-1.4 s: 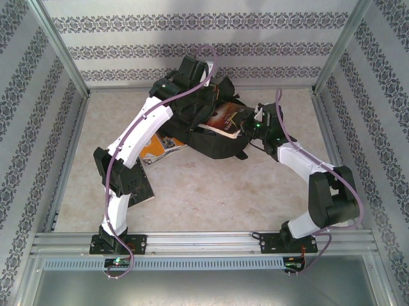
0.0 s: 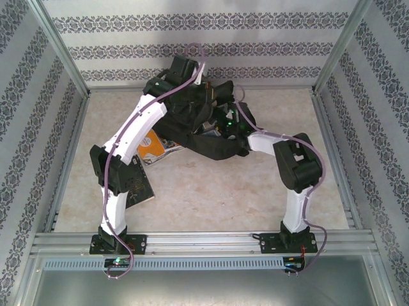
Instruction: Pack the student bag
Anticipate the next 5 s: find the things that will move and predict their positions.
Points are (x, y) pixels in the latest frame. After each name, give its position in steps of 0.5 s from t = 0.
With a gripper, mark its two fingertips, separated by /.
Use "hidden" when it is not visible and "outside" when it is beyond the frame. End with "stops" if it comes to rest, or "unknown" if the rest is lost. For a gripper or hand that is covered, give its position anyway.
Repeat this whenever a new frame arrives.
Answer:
black book with orange lettering: (130, 183) (130, 183) (130, 183) (130, 183) (130, 183) (132, 182) (134, 182) (135, 181) (137, 181) (150, 177) (172, 151)
robot's left gripper: (210, 95)/(210, 95) (201, 100)/(212, 99) (148, 120)/(166, 115) (108, 176)/(121, 160) (105, 188)/(117, 170) (114, 193)/(122, 177) (120, 193)/(127, 179) (122, 195)/(129, 181) (122, 195)/(132, 180) (118, 183)/(131, 164) (145, 161)/(156, 150)
robot's right gripper: (204, 113)/(215, 125) (235, 108)/(251, 118) (220, 120)/(239, 122) (160, 160)/(177, 159) (141, 166)/(155, 167) (138, 173)/(149, 174) (149, 177)/(154, 178) (142, 176)/(147, 177) (144, 178)/(146, 179) (159, 173)/(160, 174) (181, 152)/(182, 152)

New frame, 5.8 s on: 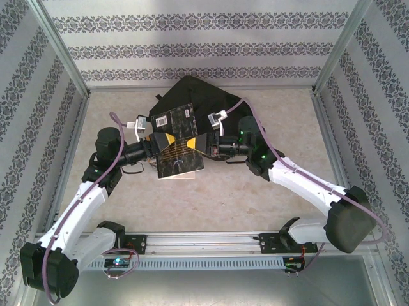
black book with orange lettering: (177, 142) (181, 142) (195, 126) (196, 138) (199, 140) (226, 136) (272, 139) (293, 140) (288, 142) (284, 140) (271, 134)
robot's left gripper: (170, 144)/(174, 139) (173, 139)/(175, 140) (181, 139)/(184, 142) (194, 145)/(196, 148) (199, 145)/(201, 152) (175, 130)/(194, 149) (204, 113)/(225, 123) (226, 120)/(243, 133) (228, 126)/(242, 138) (233, 135)/(234, 136) (215, 102)/(215, 103)
robot's right gripper: (188, 144)/(189, 144) (199, 145)/(208, 147) (211, 127)/(221, 137) (208, 123)/(213, 136) (211, 140)/(213, 142) (233, 137)/(236, 138) (275, 141)/(279, 143) (295, 141)/(298, 143) (289, 142)/(292, 144) (288, 141)/(291, 143) (278, 135)/(281, 137)

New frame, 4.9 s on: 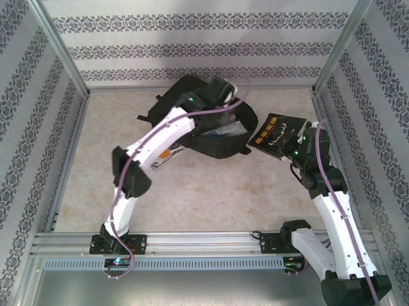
black backpack: (203, 117) (203, 128) (203, 129) (203, 129) (204, 129) (203, 126) (201, 122) (212, 124) (226, 135) stops
black book with orange lettering: (278, 136) (245, 126) (230, 137) (216, 135) (203, 130) hidden hidden hidden hidden hidden hidden
orange book: (162, 146) (162, 146) (162, 146) (162, 146) (162, 146) (162, 146) (162, 146) (167, 148) (173, 150) stops
robot's left gripper: (223, 111)/(223, 111) (204, 102)/(204, 103) (203, 103)/(204, 103) (203, 105)/(204, 105) (205, 108)/(205, 108) (204, 105)/(205, 105) (214, 98)/(214, 98) (248, 117)/(248, 117) (252, 136)/(264, 143) (156, 117)/(168, 111) (163, 128)/(174, 123)
robot's right gripper: (283, 137)/(285, 139) (254, 127)/(255, 129) (241, 137)/(242, 140) (227, 128)/(228, 130) (217, 121)/(219, 123) (202, 113)/(213, 124) (232, 116)/(245, 125) (257, 134)/(271, 144) (274, 137)/(290, 147) (214, 145)/(227, 147) (181, 160)/(191, 162)

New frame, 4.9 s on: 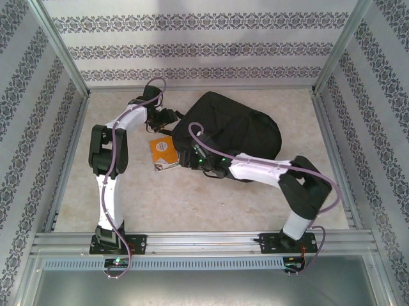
black backpack: (226, 136) (227, 135) (234, 125) (240, 123) stops
orange book: (173, 151) (173, 151) (184, 150) (200, 158) (214, 166) (214, 166) (214, 166) (214, 166) (214, 166) (206, 172) (198, 176)
robot's left gripper: (164, 127)/(174, 121) (161, 135)/(172, 129) (159, 145)/(170, 139) (179, 158)/(191, 154) (192, 177)/(203, 175) (192, 178)/(202, 176) (192, 178)/(201, 176) (193, 178)/(200, 177) (189, 180)/(201, 177) (176, 180)/(188, 173) (175, 184)/(183, 175)
robot's right gripper: (182, 159)/(193, 160) (185, 155)/(195, 157) (199, 145)/(210, 147) (210, 154)/(220, 158) (228, 163)/(238, 168) (227, 176)/(235, 180) (228, 176)/(232, 179) (223, 171)/(228, 175) (223, 174)/(224, 174) (213, 175)/(214, 176) (205, 175)/(206, 175)

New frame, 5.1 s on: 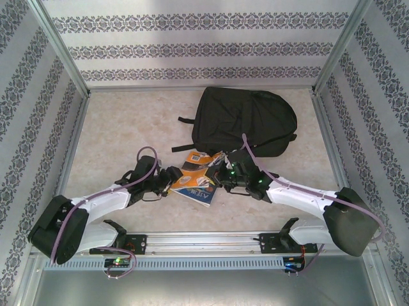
black backpack: (243, 122) (243, 122) (243, 122) (243, 122) (243, 122) (243, 122) (243, 122) (243, 122) (243, 122) (241, 124) (200, 135)
orange book: (197, 176) (195, 172) (185, 157) (196, 154) (204, 158) (210, 158) (217, 146) (285, 128) (287, 131) (284, 133) (283, 135)
robot's left gripper: (176, 185)/(183, 176) (179, 172)/(180, 170) (171, 155)/(173, 155) (181, 152)/(182, 153) (189, 158)/(190, 159) (188, 159)/(188, 160) (177, 137)/(186, 143) (180, 124)/(193, 123) (197, 134)/(206, 133) (196, 138)/(196, 138) (150, 136)/(155, 136)
robot's right gripper: (204, 175)/(205, 176) (201, 178)/(208, 186) (222, 160)/(235, 168) (217, 150)/(233, 142) (219, 153)/(230, 137) (218, 157)/(218, 155) (229, 142)/(230, 141) (289, 128)/(291, 129) (293, 130)/(295, 132) (291, 132)/(293, 133) (290, 133)/(292, 134)

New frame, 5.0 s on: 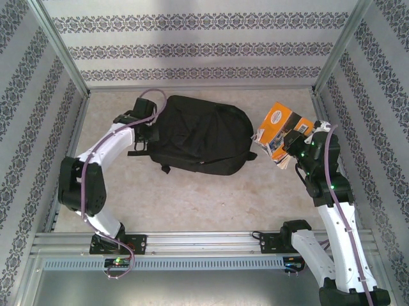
black backpack: (200, 135) (197, 136) (197, 136) (196, 135) (193, 134) (190, 133) (191, 133) (194, 135) (195, 138) stops
orange book: (283, 135) (284, 141) (287, 144) (287, 145) (283, 143) (279, 142) (272, 140) (259, 129) (235, 137) hidden hidden
robot's left gripper: (149, 136)/(155, 136) (221, 133)/(233, 140) (234, 142)/(246, 149) (221, 140)/(236, 149) (217, 145)/(230, 158) (218, 144)/(218, 144) (206, 124)/(207, 124) (196, 117)/(197, 117) (199, 118)/(199, 118) (203, 120)/(203, 120) (206, 121)/(206, 121)
robot's right gripper: (290, 133)/(292, 134) (290, 138)/(292, 140) (295, 140)/(297, 142) (292, 142)/(294, 144) (289, 140)/(291, 141) (286, 139)/(288, 141) (278, 137)/(280, 139) (267, 127)/(268, 128) (240, 136)/(241, 138) (225, 135)/(226, 137) (197, 129)/(201, 135)

